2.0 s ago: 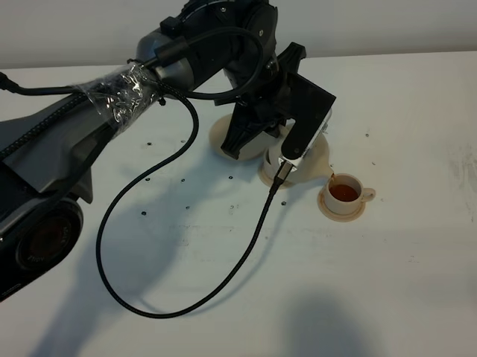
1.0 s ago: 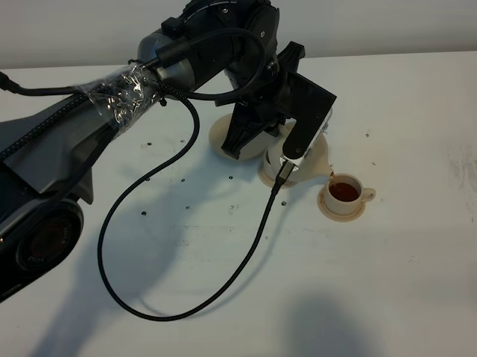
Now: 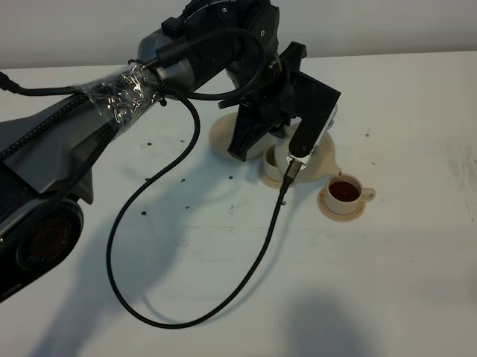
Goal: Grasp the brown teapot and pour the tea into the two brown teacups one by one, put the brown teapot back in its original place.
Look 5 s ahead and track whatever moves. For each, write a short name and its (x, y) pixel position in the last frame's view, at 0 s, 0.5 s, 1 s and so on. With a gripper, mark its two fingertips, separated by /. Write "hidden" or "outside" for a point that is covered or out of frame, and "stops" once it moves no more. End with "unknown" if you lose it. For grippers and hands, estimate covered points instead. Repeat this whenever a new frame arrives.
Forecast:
brown teapot: (308, 153) (312, 151) (314, 148) (315, 148) (315, 149) (296, 134) (265, 118) (254, 115) (242, 125) (238, 127) (239, 127)
black robot gripper: (283, 136)/(291, 129) (286, 136)/(294, 129) (285, 136)/(292, 129) (285, 136)/(293, 129) (285, 137)/(293, 129) (264, 123)/(271, 116) (231, 107)/(238, 100) (219, 104)/(227, 97) (209, 113)/(216, 106) stops

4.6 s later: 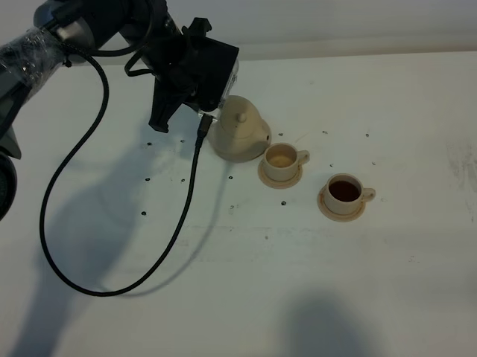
black robot gripper: (205, 112)/(213, 105) (207, 112)/(215, 104) (208, 111)/(216, 104) (208, 110)/(217, 103) (210, 110)/(218, 102) (214, 108)/(222, 101) (217, 106)/(226, 99) (217, 106)/(226, 99) (218, 106)/(227, 99) stops

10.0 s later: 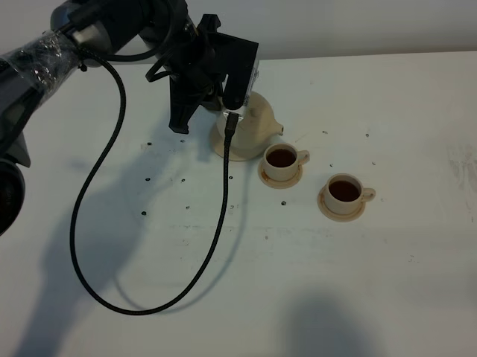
brown teapot: (247, 121) (262, 118) (266, 117) (255, 107) (242, 120) (241, 130) (240, 122) (236, 127) (231, 127) (228, 127) (227, 127)
black robot gripper: (220, 111)/(227, 103) (229, 111)/(235, 103) (232, 111)/(238, 103) (222, 103)/(226, 96) (212, 121)/(215, 114) (211, 133)/(214, 125) (209, 128)/(212, 120) (207, 132)/(208, 123) (205, 134)/(203, 121) (206, 134)/(201, 119) outside

